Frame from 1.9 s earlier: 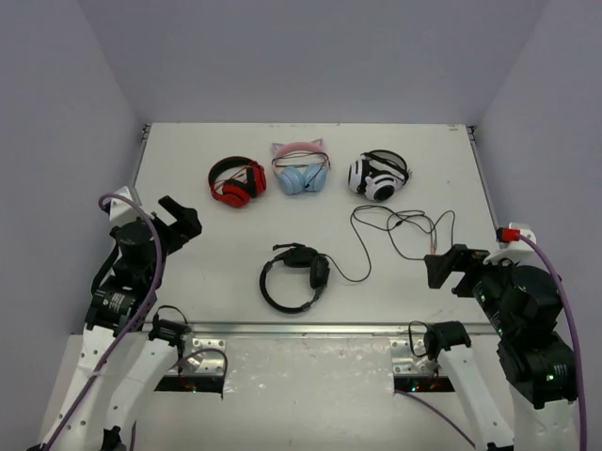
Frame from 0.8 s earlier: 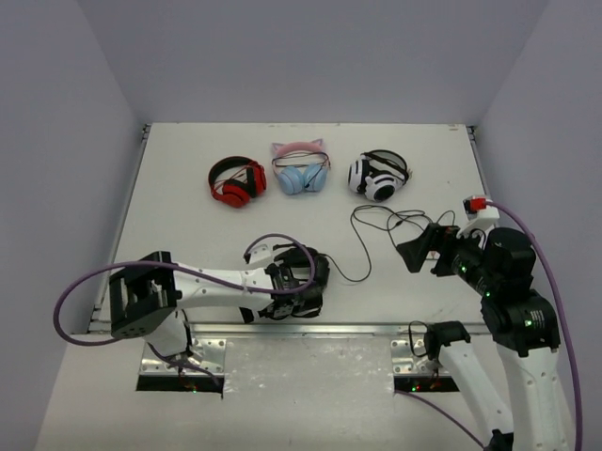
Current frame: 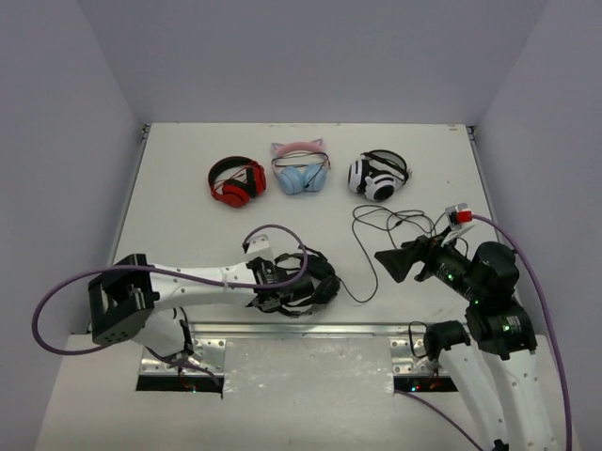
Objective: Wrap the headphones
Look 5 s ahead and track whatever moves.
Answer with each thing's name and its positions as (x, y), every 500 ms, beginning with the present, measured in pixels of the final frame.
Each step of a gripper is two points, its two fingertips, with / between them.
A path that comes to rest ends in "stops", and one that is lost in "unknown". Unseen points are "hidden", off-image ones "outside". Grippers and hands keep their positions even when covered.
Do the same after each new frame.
black headphones with cable: (303, 281) (303, 237) (297, 166) (278, 196) (298, 244) (313, 260) (316, 261) (305, 245) (309, 211) (309, 161) (300, 104)
robot's left gripper: (266, 291)/(266, 291) (256, 236)/(256, 236) (245, 173)/(245, 173) (227, 188)/(227, 188) (262, 226)/(262, 226) (280, 239)/(280, 239) (283, 238)/(283, 238) (269, 222)/(269, 222) (266, 191)/(266, 191) (260, 153)/(260, 153) (244, 109)/(244, 109)
robot's right gripper: (376, 253)/(401, 244) (338, 261)/(348, 245) (315, 251)/(319, 241) (352, 226)/(352, 225) (348, 216)/(351, 213) (332, 211)/(337, 205) (332, 205)/(334, 203) (316, 210)/(317, 209) (304, 216)/(306, 214) (292, 223)/(294, 220) (291, 251)/(291, 250)

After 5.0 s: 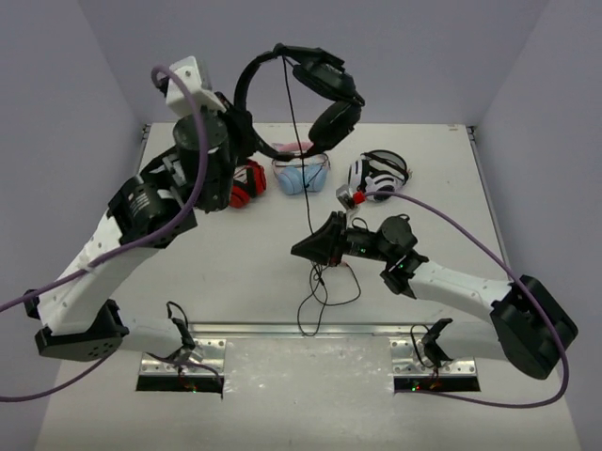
black headphones with cable: (301, 102) (286, 136) (292, 209) (309, 237) (313, 247) (312, 234) (313, 217) (311, 198) (315, 194) (329, 198) (311, 132)
robot's left gripper: (243, 113)/(243, 113) (227, 137)/(227, 137) (249, 213)/(249, 213) (272, 236)/(272, 236) (276, 231)/(276, 231) (275, 213)/(275, 213) (273, 194)/(273, 194) (268, 172)/(268, 172) (268, 167)/(268, 167) (294, 171)/(294, 171) (258, 125)/(258, 125)
robot's right gripper: (290, 249)/(291, 248) (290, 248)/(290, 248) (323, 203)/(324, 203) (350, 155)/(351, 154) (345, 147)/(345, 146) (347, 145)/(348, 144) (342, 169)/(343, 168) (336, 195)/(337, 195) (340, 198)/(340, 198) (308, 197)/(309, 192) (276, 225)/(277, 222)

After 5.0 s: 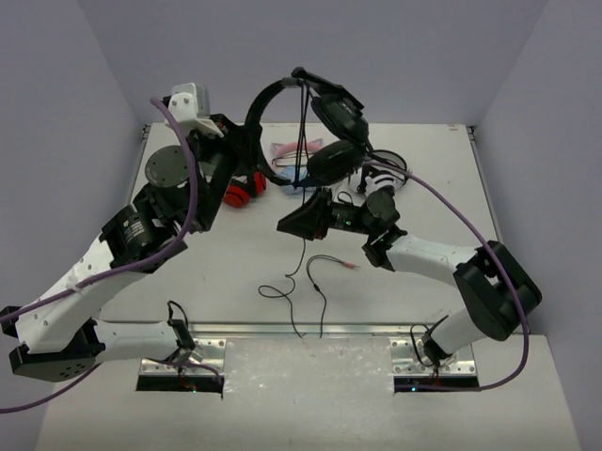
black headphones with cable: (310, 131) (292, 99) (266, 99) (282, 163) (300, 199) (313, 216) (323, 215) (317, 212) (320, 212) (316, 182) (278, 108)
robot's left gripper: (258, 125)/(258, 125) (242, 85)/(242, 85) (212, 110)/(212, 110) (232, 175)/(232, 175) (265, 200)/(265, 200) (276, 202)/(276, 202) (288, 201)/(288, 201) (278, 190)/(278, 190) (282, 187)/(283, 187) (277, 156)/(278, 156) (219, 104)/(220, 104)
robot's right gripper: (276, 225)/(277, 222) (271, 275)/(271, 275) (275, 281)/(275, 281) (298, 198)/(299, 197) (349, 123)/(350, 122) (339, 126)/(340, 125) (345, 133)/(346, 132) (362, 159)/(363, 158) (345, 154)/(347, 152) (284, 188)/(287, 184) (262, 227)/(263, 226)

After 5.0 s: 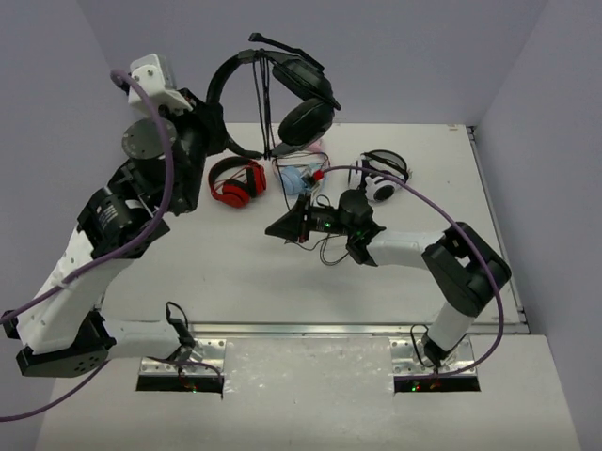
black headphones with cable: (275, 101) (254, 110) (266, 162) (276, 202) (293, 220) (293, 222) (298, 225) (291, 191) (288, 142) (270, 114) (262, 138)
robot's left gripper: (218, 105)/(218, 105) (199, 116)/(200, 116) (217, 159)/(217, 159) (232, 191)/(233, 191) (259, 196)/(259, 196) (254, 196)/(255, 196) (265, 193)/(266, 193) (248, 162)/(248, 162) (245, 125)/(245, 125) (216, 115)/(217, 115) (203, 141)/(203, 141)
robot's right gripper: (265, 230)/(265, 229) (262, 267)/(262, 266) (261, 232)/(261, 231) (309, 167)/(309, 166) (327, 123)/(329, 119) (343, 129)/(343, 128) (339, 147)/(340, 146) (329, 168)/(332, 166) (281, 203)/(282, 200) (276, 266)/(277, 264) (239, 294)/(240, 291)

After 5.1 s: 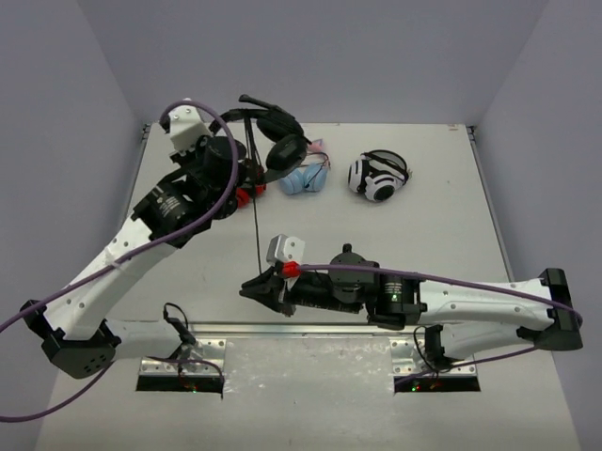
black headphones with cable: (262, 143) (282, 200) (314, 226) (309, 220) (308, 223) (305, 188) (305, 171) (310, 171) (311, 165) (310, 161) (297, 184)
robot's left gripper: (206, 148)/(206, 148) (248, 183)/(248, 183) (285, 195)/(286, 195) (275, 192)/(275, 192) (276, 191)/(276, 191) (267, 167)/(268, 167) (259, 160)/(260, 160) (267, 165)/(267, 164) (264, 160)/(264, 159) (261, 154)/(261, 154) (251, 187)/(251, 186)
robot's right gripper: (240, 292)/(241, 289) (291, 205)/(292, 202) (340, 151)/(342, 149) (345, 150)/(349, 146) (346, 166)/(359, 155) (368, 183)/(394, 178) (339, 187)/(353, 179) (310, 181)/(324, 173) (319, 203)/(320, 202) (302, 236)/(303, 235) (285, 255)/(286, 254)

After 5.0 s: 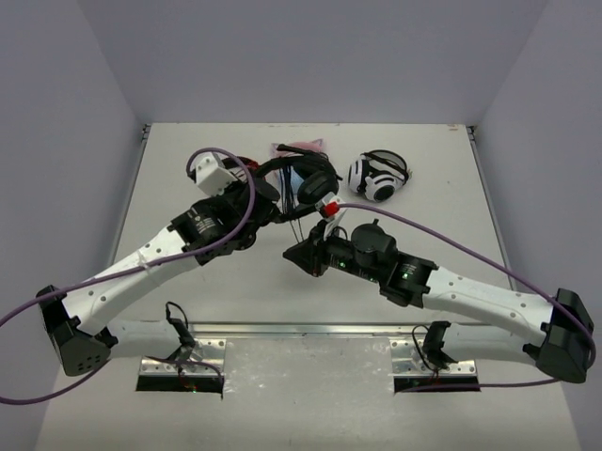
black headphones with cable: (296, 186) (292, 214) (306, 244) (311, 239) (311, 234) (311, 232) (319, 236) (325, 244) (323, 252) (308, 247) (308, 246)
robot's left gripper: (248, 192)/(249, 191) (247, 223)/(247, 223) (272, 246)/(272, 246) (277, 244)/(277, 243) (277, 242)/(277, 242) (277, 237)/(277, 237) (289, 234)/(289, 234) (297, 231)/(297, 231) (304, 227)/(305, 228) (305, 221)/(305, 221) (305, 215)/(307, 223)
robot's right gripper: (284, 254)/(285, 253) (282, 271)/(284, 270) (312, 289)/(314, 289) (299, 293)/(301, 293) (290, 302)/(301, 301) (307, 291)/(325, 284) (343, 284)/(370, 275) (356, 282)/(382, 269) (349, 292)/(373, 274) (356, 293)/(377, 272) (355, 293)/(377, 271)

